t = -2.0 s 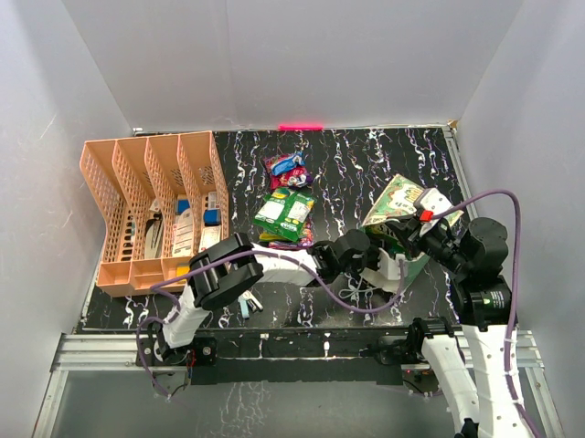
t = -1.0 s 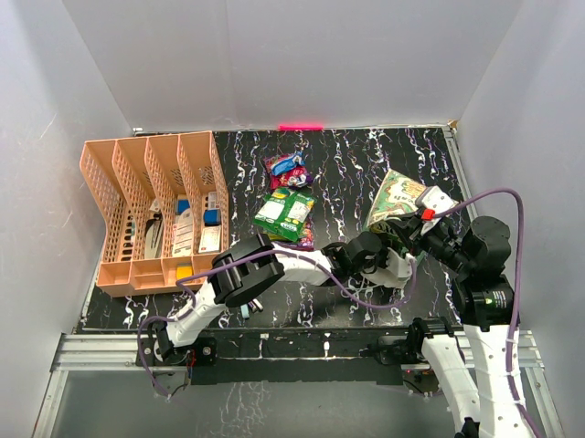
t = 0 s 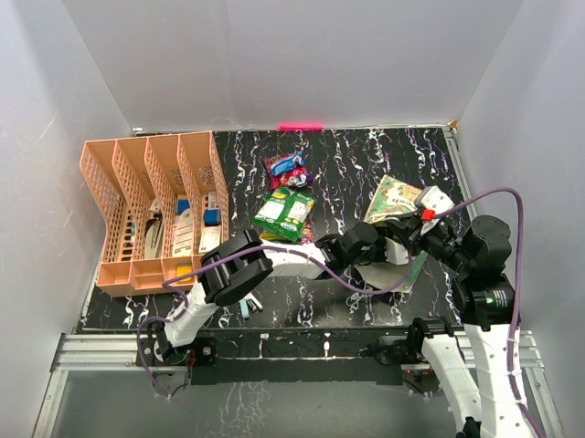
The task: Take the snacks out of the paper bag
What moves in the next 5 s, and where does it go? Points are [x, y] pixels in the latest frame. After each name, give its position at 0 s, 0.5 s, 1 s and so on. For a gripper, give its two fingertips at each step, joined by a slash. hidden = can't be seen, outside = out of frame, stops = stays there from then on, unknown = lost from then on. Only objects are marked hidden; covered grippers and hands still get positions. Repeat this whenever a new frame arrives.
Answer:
green patterned paper bag: [399, 234] [399, 234] [399, 234] [399, 235] [398, 234] [386, 248] [390, 250] stops
yellow and green candy packet: hidden hidden hidden hidden hidden hidden [382, 265] [320, 207] [297, 191] [288, 197] [288, 197]
robot's left gripper: [385, 231]/[387, 242] [387, 226]/[390, 242] [386, 222]/[388, 235] [386, 225]/[386, 239] [389, 229]/[389, 229] [381, 246]/[381, 246] [358, 260]/[358, 260] [292, 203]/[292, 203] [288, 191]/[288, 191] [287, 213]/[287, 213] [286, 217]/[287, 219]
robot's right gripper: [383, 216]/[384, 216] [383, 216]/[384, 216] [383, 216]/[383, 216] [383, 217]/[383, 216] [384, 216]/[384, 215] [401, 196]/[401, 195] [409, 191]/[410, 191] stops

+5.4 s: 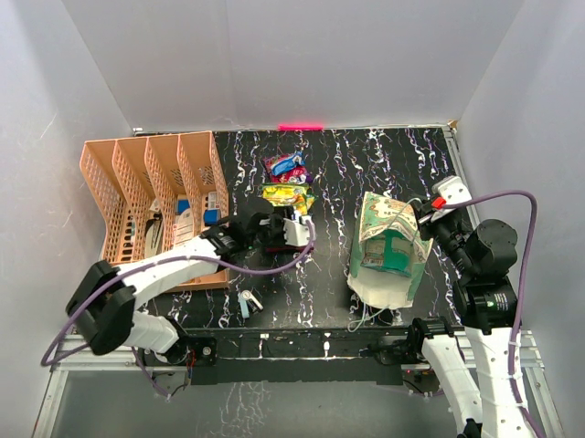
yellow and green candy packet: [288, 196] [299, 190] stops
teal snack packet: [387, 253] [387, 253] [387, 253] [387, 252] [387, 248] [386, 241] [388, 259] [375, 268] [345, 251] [314, 223] [286, 199]
small blue snack packet: [286, 163] [262, 176] [255, 183] stops
pink snack packet: [288, 172] [286, 165] stops
robot's left gripper: [283, 213]/[286, 230] [296, 232]/[300, 259] [360, 268]/[359, 289] [389, 277]/[387, 287] [384, 257]/[383, 272] [383, 249]/[383, 249] [377, 261]/[377, 261] [368, 274]/[368, 274] [298, 220]/[298, 220] [286, 190]/[286, 190] [286, 204]/[286, 205]

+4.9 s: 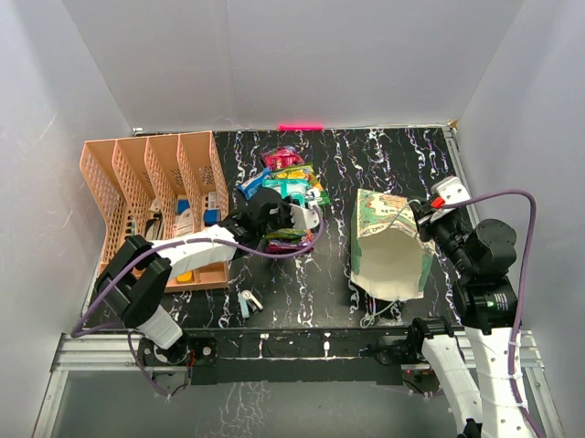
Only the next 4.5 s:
green patterned paper bag: [391, 245] [391, 245] [392, 234] [394, 223] stops
robot's left gripper: [286, 203]/[286, 203] [286, 208]/[290, 227] [280, 183]/[297, 216] [258, 173]/[286, 198] [247, 168]/[278, 189] [245, 168]/[277, 188] [246, 167]/[278, 187] [185, 114]/[228, 121] [134, 129]/[179, 137] [141, 133]/[186, 142]
robot's right gripper: [409, 196]/[409, 196] [406, 197]/[407, 197] [413, 162]/[414, 162] [445, 168]/[446, 168] [455, 161]/[466, 163] [450, 149]/[478, 155] [442, 147]/[480, 156] [404, 155]/[446, 144] [459, 162]/[511, 156] [450, 159]/[497, 156]

